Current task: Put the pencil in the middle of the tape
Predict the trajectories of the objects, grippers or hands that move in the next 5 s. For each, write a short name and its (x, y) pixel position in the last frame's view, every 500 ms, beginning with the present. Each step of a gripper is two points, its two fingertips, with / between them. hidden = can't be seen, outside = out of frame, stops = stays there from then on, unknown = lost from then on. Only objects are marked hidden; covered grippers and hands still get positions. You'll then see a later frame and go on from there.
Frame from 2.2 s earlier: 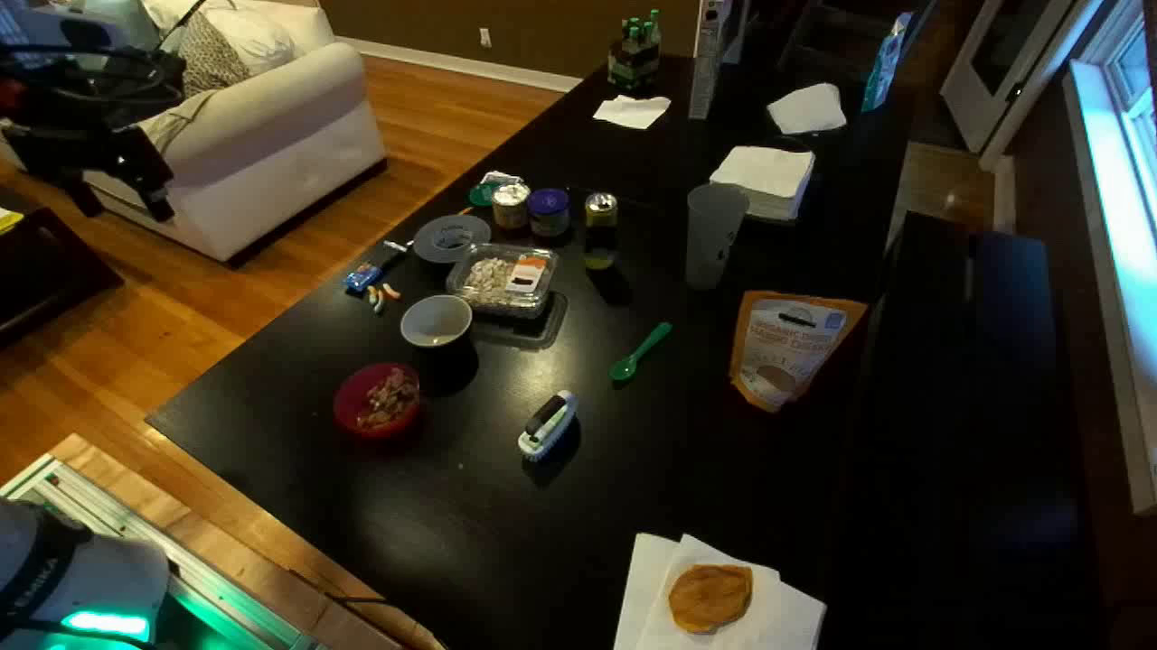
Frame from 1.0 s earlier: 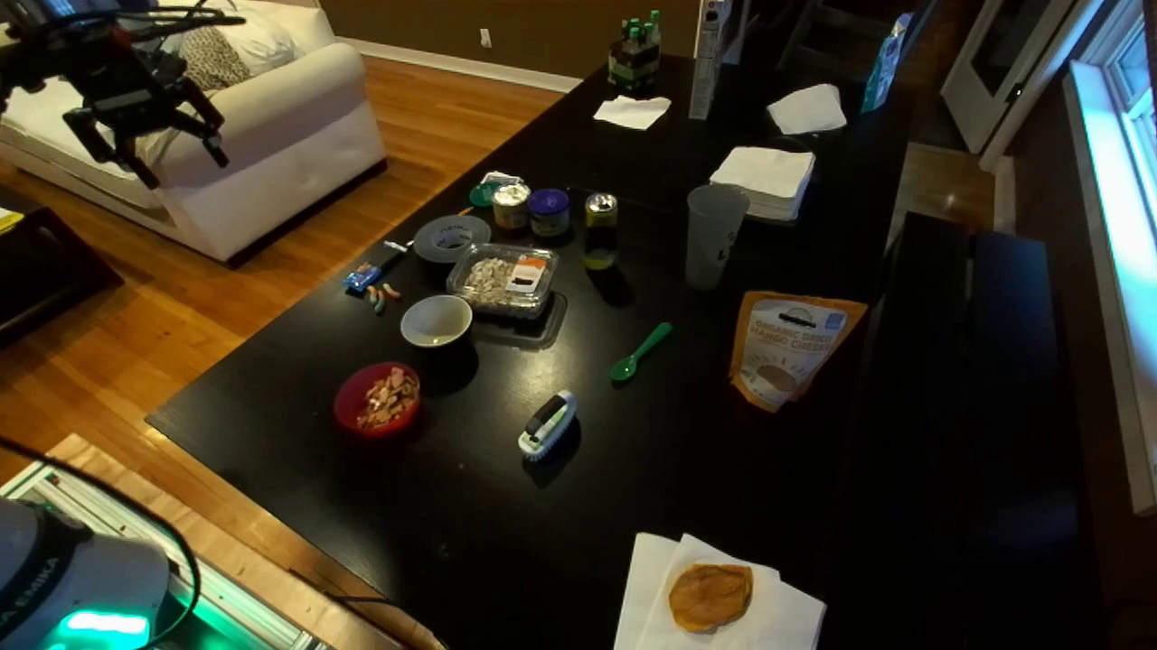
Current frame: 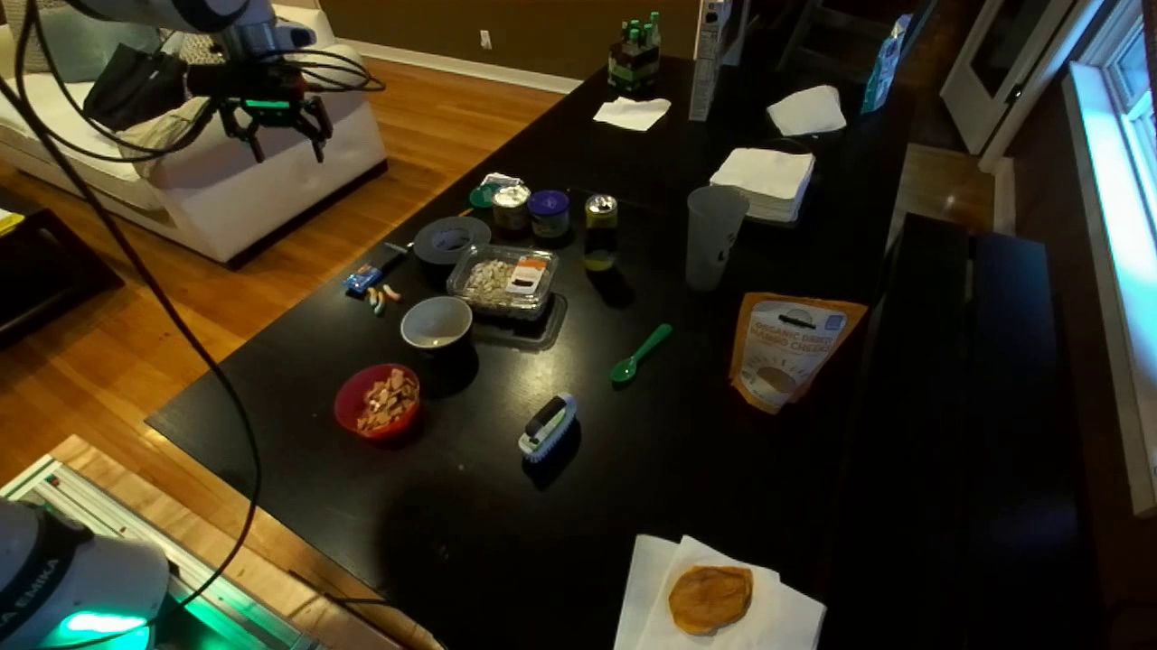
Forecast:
gripper: (319, 158)/(264, 158) (369, 154)/(323, 147) (393, 186)/(356, 177) (389, 188)/(352, 179) (392, 198)/(359, 186) (417, 210)/(389, 198) (426, 226)/(400, 214) (424, 232)/(405, 221) (425, 230)/(409, 218) (429, 224)/(410, 210) (435, 230)/(416, 218)

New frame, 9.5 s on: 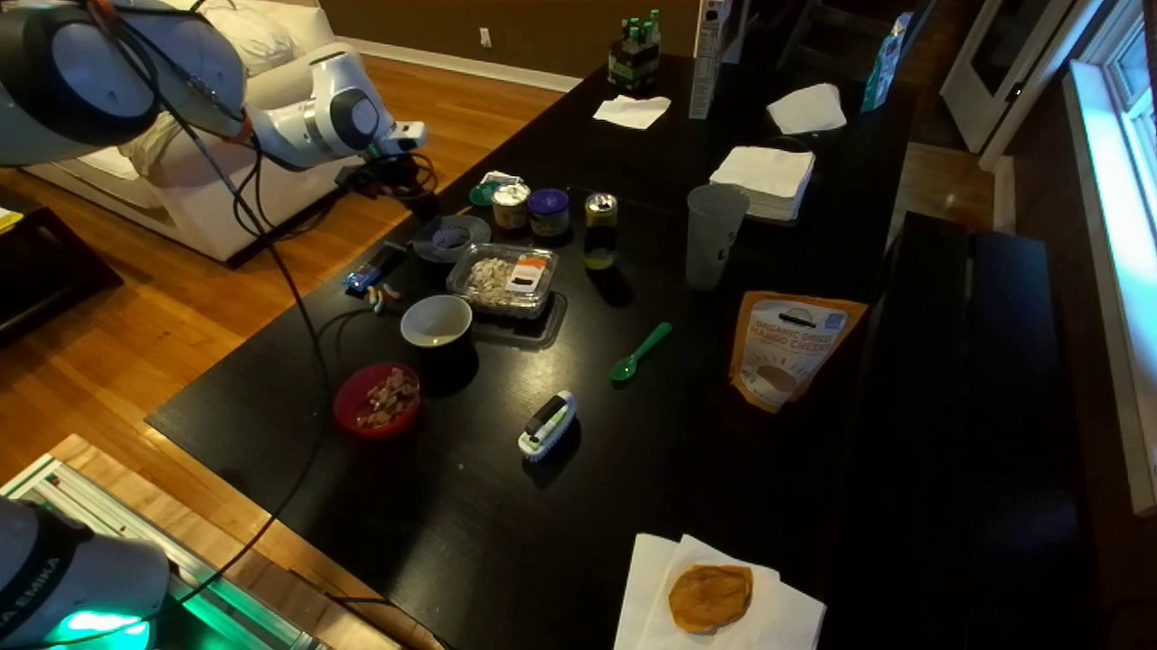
yellow pencil: (439, 227) (439, 227) (439, 227) (439, 227) (439, 227) (438, 227) (434, 225) (431, 223) (424, 212) (412, 192) (408, 187)
gripper: (439, 228)/(428, 225) (433, 229)/(424, 226) (429, 233)/(421, 230) (426, 231)/(423, 230) (426, 231)/(422, 229) (427, 232)/(420, 229) (422, 231)/(415, 227) (416, 231)/(409, 226) (413, 229)/(411, 227) (398, 203)/(396, 201) (394, 195)/(392, 194)

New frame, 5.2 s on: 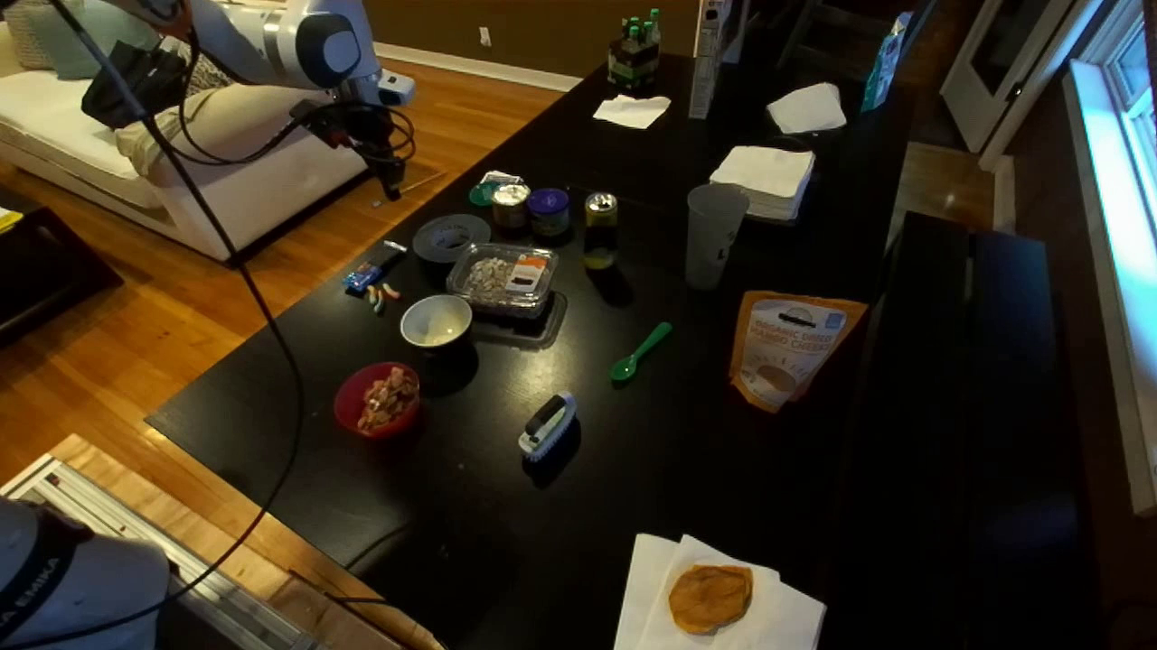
yellow pencil: (409, 190) (429, 193) (452, 198) (467, 207) (474, 220) stops
gripper: (396, 199)/(394, 197) (418, 200)/(415, 198) (441, 211)/(438, 209) (453, 220)/(451, 217) (462, 232)/(460, 229) (464, 232)/(462, 230) (464, 233)/(462, 230) (464, 242)/(454, 227) (462, 236)/(445, 212) (466, 207)/(451, 187) (483, 209)/(470, 193)

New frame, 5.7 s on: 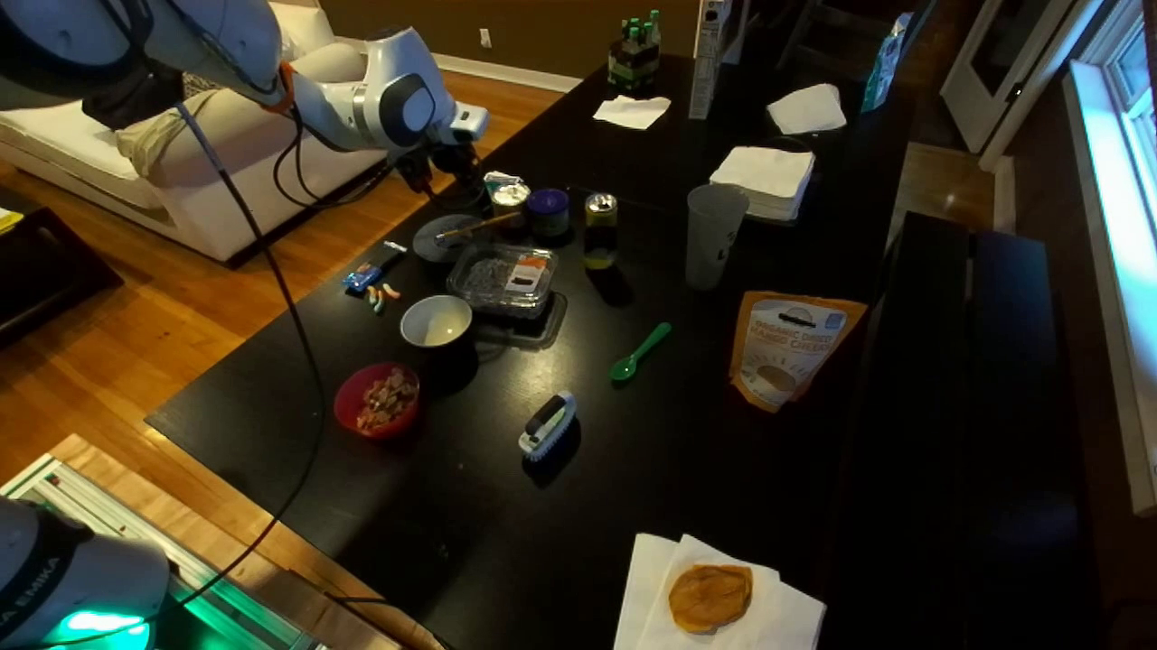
gripper: (489, 215)/(480, 206) (492, 216)/(483, 206) (498, 221)/(491, 213) (500, 225)/(495, 219) (497, 216)/(495, 213) (511, 192)/(510, 190) (502, 186)/(501, 184) (482, 186)/(481, 184) (485, 196)/(484, 194) (489, 207)/(487, 205) (492, 218)/(490, 216)

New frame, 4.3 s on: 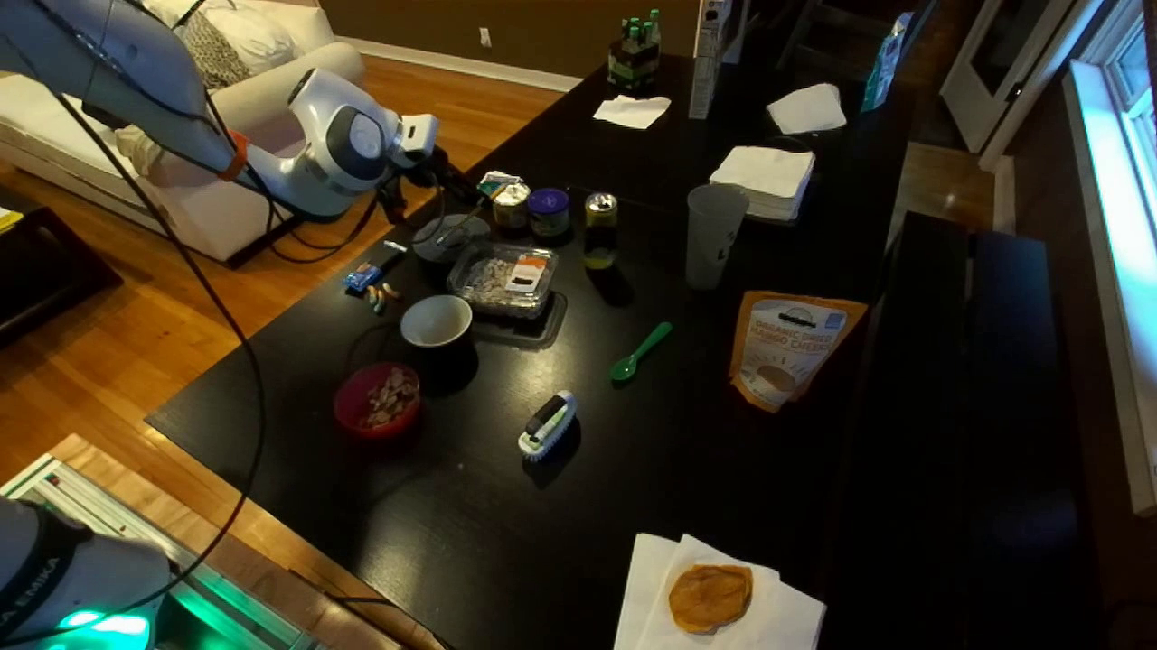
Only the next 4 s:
gripper: (488, 204)/(486, 202) (491, 216)/(490, 214) (492, 219)/(491, 217) (491, 218)/(490, 216) (492, 226)/(486, 217) (488, 229)/(475, 211) (479, 209)/(465, 192) (418, 224)/(396, 213) (366, 210)/(328, 203)

